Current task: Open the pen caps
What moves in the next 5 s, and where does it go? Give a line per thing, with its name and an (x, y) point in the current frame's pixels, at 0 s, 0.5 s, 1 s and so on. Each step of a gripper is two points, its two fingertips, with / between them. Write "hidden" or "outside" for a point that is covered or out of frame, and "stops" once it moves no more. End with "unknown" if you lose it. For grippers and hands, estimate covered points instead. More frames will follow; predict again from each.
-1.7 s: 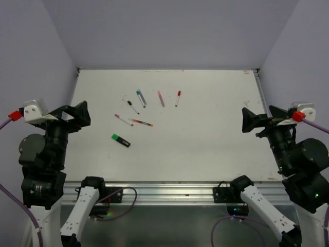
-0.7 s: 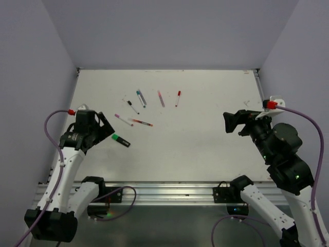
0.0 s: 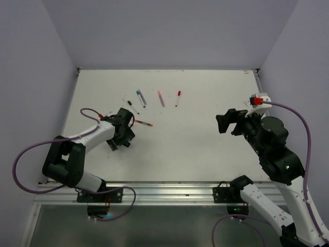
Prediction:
black highlighter body with green tip: (122, 141) (121, 142) (120, 142) (134, 133) (152, 120) (163, 115) (168, 116) stops
green highlighter cap: hidden hidden hidden hidden (162, 108) (166, 109) (171, 110) stops
robot's left gripper: (117, 147)/(129, 139) (120, 146)/(129, 139) (121, 145)/(124, 142) (128, 128)/(132, 128) (151, 119)/(155, 122) (161, 119)/(164, 122) (165, 120)/(168, 122) (166, 118)/(169, 120) (166, 118)/(169, 121) (163, 113)/(174, 121) (158, 113)/(168, 122)
robot's right gripper: (217, 115)/(237, 112) (219, 116)/(240, 113) (217, 117)/(238, 113) (189, 111)/(205, 106) (172, 104)/(185, 104) (168, 100)/(178, 101) (168, 105)/(176, 106) (168, 105)/(174, 106) (169, 106)/(171, 107) stops

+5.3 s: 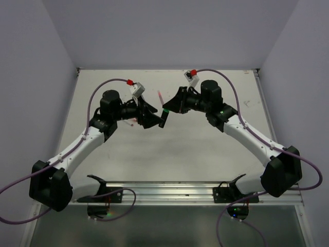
black highlighter body with green tip: (164, 117) (161, 112) (160, 112) (159, 113) (164, 105) (169, 86) (175, 75) (169, 95) (164, 106) stops
green highlighter cap: (167, 109) (163, 104) (161, 103) (161, 103) (165, 95) (172, 76) (180, 64) (172, 85) (166, 97) stops
robot's left gripper: (157, 111)/(163, 120) (160, 113)/(163, 120) (162, 112)/(163, 114) (163, 115)/(163, 116) (167, 111)/(168, 113) (168, 110)/(169, 111) (165, 124)/(168, 130) (166, 108)/(170, 117) (168, 105)/(171, 112) (169, 108)/(170, 111) (170, 112)/(170, 113)
robot's right gripper: (163, 106)/(165, 106) (159, 102)/(160, 101) (158, 100)/(159, 100) (157, 101)/(158, 100) (160, 96)/(161, 95) (165, 86)/(166, 85) (178, 60)/(179, 59) (171, 84)/(172, 82) (162, 94)/(163, 93) stops

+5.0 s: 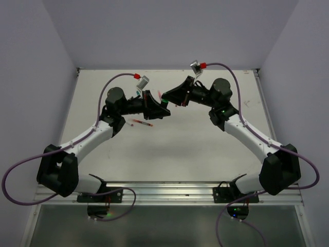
black highlighter body with green tip: (163, 108) (161, 108) (159, 103) (157, 97) (156, 95) (164, 130) (171, 130) (178, 134) (183, 137) (186, 139) (186, 139)
green highlighter cap: (165, 98) (162, 97) (160, 92) (157, 87) (157, 76) (182, 37) (191, 86) (198, 104) (201, 115) (200, 117) (198, 122)
robot's left gripper: (170, 112)/(170, 113) (168, 111)/(168, 112) (167, 108)/(167, 109) (165, 102)/(166, 103) (163, 98)/(164, 99) (168, 136)/(169, 137) (176, 136)/(177, 136) (183, 141)/(184, 141) (184, 139)/(189, 139) (180, 135)/(189, 136) (156, 121)/(171, 124)
robot's right gripper: (162, 96)/(163, 95) (160, 94)/(160, 93) (157, 90)/(158, 89) (155, 84)/(155, 83) (152, 75)/(152, 75) (177, 32)/(178, 31) (193, 88)/(194, 88) (201, 109)/(202, 110) (199, 112)/(200, 113) (198, 114)/(200, 114) (196, 120)/(197, 121)

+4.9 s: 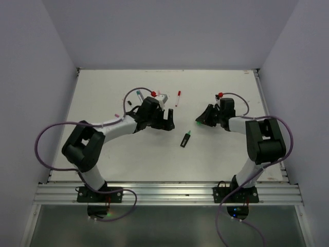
green highlighter cap: (199, 122) (194, 122) (189, 120) (185, 119) (186, 121) stops
robot's left gripper: (160, 124)/(174, 127) (135, 110)/(152, 111) (126, 112)/(143, 112) (125, 115)/(143, 115) (123, 117)/(141, 118) (123, 118)/(140, 118) (123, 124)/(140, 122) (117, 131)/(130, 125) (121, 125)/(130, 120) (122, 124)/(128, 121) (117, 129)/(121, 127)
robot's right gripper: (196, 120)/(198, 121) (189, 118)/(192, 119) (190, 118)/(194, 119) (186, 114)/(194, 115) (185, 116)/(192, 116) (183, 118)/(189, 119) (182, 110)/(195, 111) (193, 101)/(211, 102) (198, 106)/(217, 106) stops

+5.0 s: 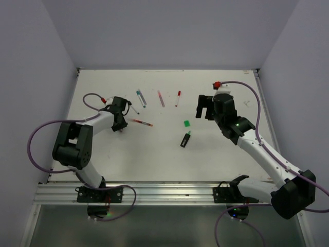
white pen body with pink end: (119, 122) (117, 122) (119, 123) (140, 112) (149, 113) (150, 114) (150, 114) (151, 114) (151, 114) (153, 117) (152, 117)
pink pen cap: hidden hidden hidden (143, 100) (153, 102) (154, 103) (154, 103) (154, 103) (154, 103) (155, 106) (153, 106)
robot's left gripper: (118, 128)/(121, 127) (117, 126)/(120, 125) (119, 126)/(119, 126) (139, 114)/(140, 114) (149, 116)/(149, 116) (150, 117)/(150, 117) (150, 117)/(150, 117) (151, 116)/(151, 116) (151, 116)/(151, 116) (148, 117)/(157, 121) (153, 118)/(157, 120)
robot's right gripper: (198, 108)/(216, 108) (195, 108)/(213, 108) (185, 109)/(201, 108) (164, 98)/(176, 99) (151, 95)/(162, 97) (148, 99)/(156, 100) (148, 98)/(154, 99) (148, 101)/(152, 101) (149, 102)/(150, 102) (149, 105)/(151, 105) (147, 106)/(149, 106)

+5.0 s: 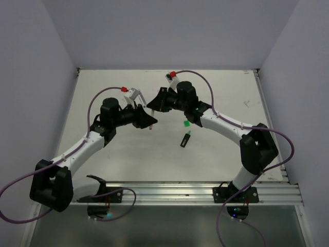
white pen body with pink end: (152, 117) (152, 117) (152, 117) (152, 117) (152, 117) (153, 114) (157, 103) (162, 109) (165, 128) stops
pink pen cap: (153, 107) (153, 106) (153, 105) (153, 105) (153, 105) (154, 102) (158, 91) (166, 69) (186, 55) (200, 104) (200, 118)
robot's left gripper: (153, 118)/(157, 120) (154, 120)/(155, 121) (154, 121)/(155, 121) (154, 121)/(155, 121) (154, 121)/(155, 121) (155, 120)/(156, 121) (160, 109)/(161, 109) (166, 120)/(167, 120) (166, 132)/(167, 133) (165, 134)/(166, 134) (163, 133)/(165, 133)
robot's right gripper: (147, 106)/(149, 106) (147, 104)/(148, 104) (147, 104)/(148, 104) (146, 103)/(149, 103) (147, 103)/(149, 103) (148, 101)/(150, 101) (154, 87)/(156, 88) (165, 58)/(166, 59) (183, 50)/(184, 51) (198, 102)/(199, 102) (199, 118)/(200, 118)

